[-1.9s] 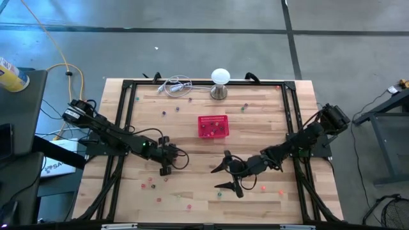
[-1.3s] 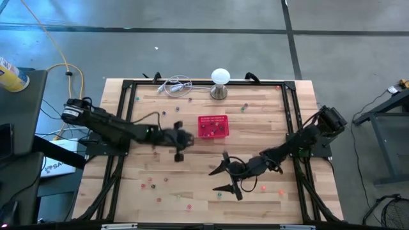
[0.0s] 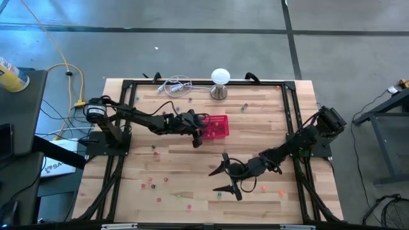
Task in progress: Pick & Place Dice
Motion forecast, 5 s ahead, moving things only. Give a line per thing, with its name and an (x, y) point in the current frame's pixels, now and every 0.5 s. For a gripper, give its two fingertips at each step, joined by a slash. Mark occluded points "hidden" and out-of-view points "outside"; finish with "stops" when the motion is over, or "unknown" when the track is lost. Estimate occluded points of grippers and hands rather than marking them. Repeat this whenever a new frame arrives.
robot's left gripper: (207, 126)/(208, 131) (177, 152)/(177, 157) (163, 173)/(161, 178) (164, 173)/(162, 178) (166, 177)/(164, 182) (167, 177)/(164, 182) (167, 177)/(165, 182) (167, 177)/(165, 182) (173, 174)/(172, 176) (205, 138)/(204, 140) (206, 119)/(207, 123)
robot's right gripper: (213, 190)/(209, 176) (213, 190)/(209, 177) (213, 190)/(209, 176) (213, 190)/(209, 176) (213, 190)/(209, 176) (213, 190)/(209, 176) (213, 190)/(209, 176) (213, 189)/(209, 176) (212, 188)/(209, 175) (218, 201)/(212, 187) (216, 197)/(211, 183)

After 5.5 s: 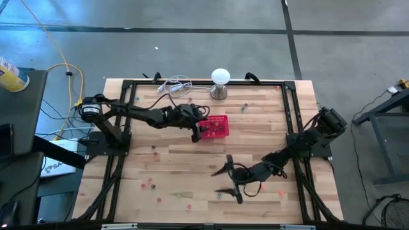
robot's left gripper: (208, 121)/(210, 129) (208, 123)/(210, 131) (208, 122)/(209, 130) (207, 120)/(209, 129) (174, 141)/(175, 148) (152, 141)/(158, 147) (148, 140)/(156, 146) (149, 142)/(156, 147) (149, 144)/(157, 148) (151, 146)/(156, 149) (152, 147)/(155, 149)
robot's right gripper: (213, 189)/(211, 175) (210, 147)/(214, 136) (206, 142)/(208, 131) (207, 142)/(209, 131) (211, 169)/(210, 157) (214, 179)/(212, 166) stops

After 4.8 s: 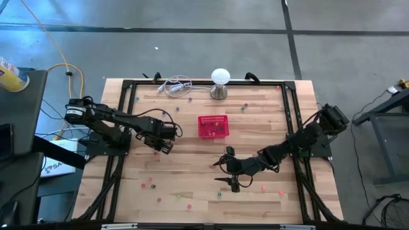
robot's left gripper: (152, 147)/(155, 149) (152, 147)/(155, 149) (155, 146)/(157, 147) (155, 146)/(157, 148) (157, 145)/(159, 147) (155, 148)/(157, 150) (156, 145)/(158, 147) (163, 147)/(164, 149) (163, 145)/(165, 151) (158, 139)/(158, 149) (155, 141)/(155, 151)

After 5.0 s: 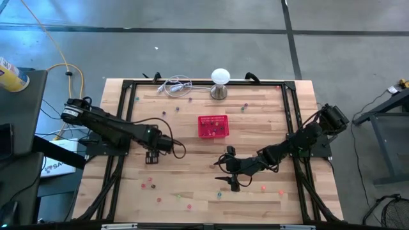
robot's left gripper: (155, 141)/(155, 151) (154, 142)/(154, 152) (155, 142)/(155, 152) (155, 141)/(155, 151) (154, 140)/(155, 150) (154, 141)/(155, 151) (155, 144)/(156, 150) (155, 147)/(155, 149) (159, 149)/(159, 151) (187, 135)/(187, 137) (203, 131)/(203, 133)

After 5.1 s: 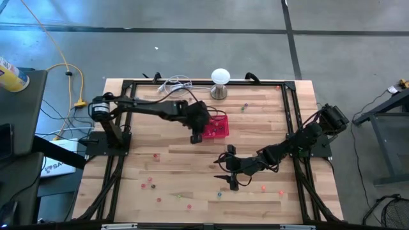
robot's left gripper: (205, 128)/(205, 130) (207, 125)/(207, 127) (206, 123)/(207, 130) (209, 125)/(209, 133) (210, 123)/(210, 131) (209, 121)/(210, 129) (193, 125)/(194, 132) (179, 140)/(182, 148) (173, 135)/(175, 143) (154, 148)/(155, 156) (151, 153)/(151, 161)
robot's right gripper: (214, 176)/(214, 164) (214, 177)/(214, 165) (214, 174)/(215, 161) (209, 145)/(213, 134) (208, 139)/(210, 129) (207, 139)/(209, 129) (210, 145)/(214, 134) (217, 167)/(220, 155) stops

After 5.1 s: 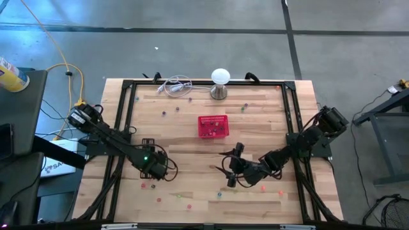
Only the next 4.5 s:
robot's left gripper: (151, 152)/(150, 160) (151, 151)/(150, 159) (152, 153)/(152, 161) (152, 154)/(154, 161) (154, 152)/(155, 160) (155, 152)/(156, 159) (156, 152)/(158, 159) (155, 154)/(156, 156) (162, 159)/(162, 161) (192, 166)/(192, 169)
robot's right gripper: (216, 166)/(219, 154) (216, 166)/(219, 154) (216, 168)/(218, 156) (215, 167)/(218, 155) (215, 167)/(218, 155) (215, 167)/(218, 155) (215, 167)/(218, 155) (215, 167)/(217, 155) (213, 170)/(216, 159) (204, 171)/(206, 162)

